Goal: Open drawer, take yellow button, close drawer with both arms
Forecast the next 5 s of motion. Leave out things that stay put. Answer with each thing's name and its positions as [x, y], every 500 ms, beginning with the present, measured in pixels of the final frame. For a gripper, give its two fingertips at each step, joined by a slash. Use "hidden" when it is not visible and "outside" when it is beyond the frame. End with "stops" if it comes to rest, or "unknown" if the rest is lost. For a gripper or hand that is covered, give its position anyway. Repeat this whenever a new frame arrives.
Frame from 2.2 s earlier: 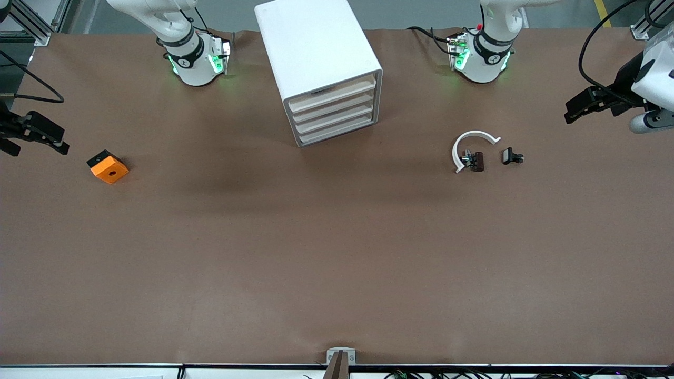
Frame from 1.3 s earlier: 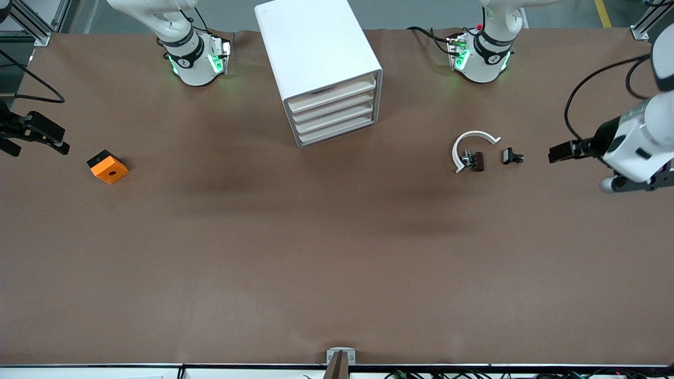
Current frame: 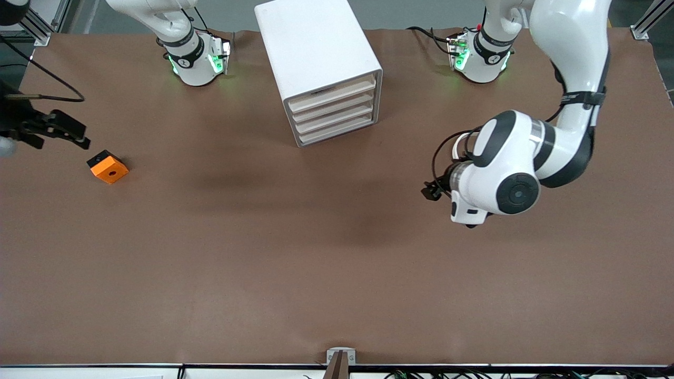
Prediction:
white drawer: [319, 57] [319, 57] [319, 57] [319, 57] [321, 61] [326, 75] [332, 90] [336, 100] stops
robot's left gripper: [427, 184]/[453, 163] [394, 156]/[410, 128] [360, 131]/[365, 103] [345, 116]/[344, 101] [342, 103]/[340, 89] [340, 90]/[340, 87] [352, 111]/[351, 109] [361, 137]/[360, 129] [386, 177]/[384, 153] [421, 214]/[422, 185] [463, 216]/[472, 181]
robot's right gripper: [45, 145]/[87, 145] [106, 136]/[146, 142] [154, 128]/[190, 137] [169, 131]/[203, 144] [195, 127]/[228, 142] [213, 122]/[244, 140] [248, 119]/[274, 142] [288, 124]/[309, 149] [309, 124]/[327, 150] [321, 111]/[339, 136] [322, 113]/[339, 138]

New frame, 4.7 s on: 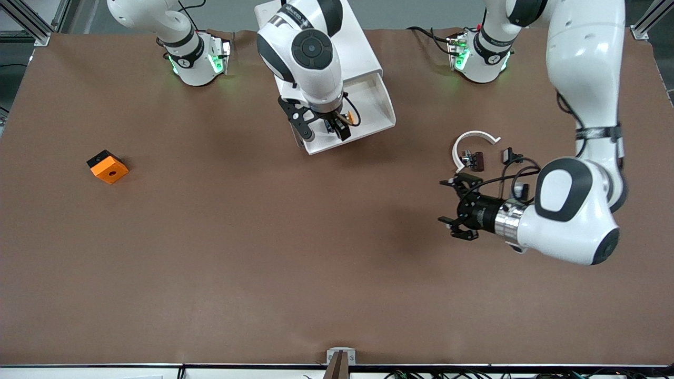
white drawer: [337, 102] [337, 102] [337, 102] [337, 102] [337, 102] [337, 102] [334, 95] [325, 72] [319, 57] stops
yellow button with dark body: [339, 121] [339, 121] [337, 123] [292, 127] [214, 149] [165, 192] [129, 222] [128, 219] stops
robot's left gripper: [441, 217]/[442, 183] [478, 215]/[492, 181] [495, 210]/[517, 180] [488, 198]/[517, 176] [429, 195]/[459, 180] [379, 170]/[410, 162] [354, 143]/[383, 136] [333, 116]/[363, 111] [324, 105]/[352, 98] [348, 141]/[375, 128] [432, 190]/[459, 171]
robot's right gripper: [323, 109]/[340, 134] [322, 114]/[339, 138] [328, 122]/[336, 133] [289, 124]/[298, 137] [164, 161]/[179, 169] [122, 222]/[137, 222] [119, 236]/[133, 235] [117, 229]/[131, 228] [119, 224]/[132, 222] [114, 224]/[134, 222] [99, 216]/[131, 213]

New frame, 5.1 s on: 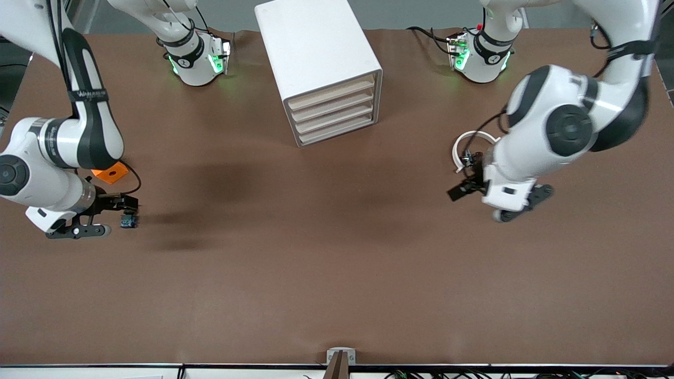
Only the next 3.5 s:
robot's left gripper: [454, 195]/[483, 177] [534, 201]/[569, 187] [583, 159]/[629, 152] [602, 122]/[650, 118] [581, 117]/[627, 113] [573, 115]/[619, 111] stops
robot's right gripper: [100, 211]/[133, 208] [98, 200]/[134, 198] [71, 169]/[110, 167] [48, 160]/[90, 160] [42, 158]/[85, 154] [32, 154]/[77, 151] stops

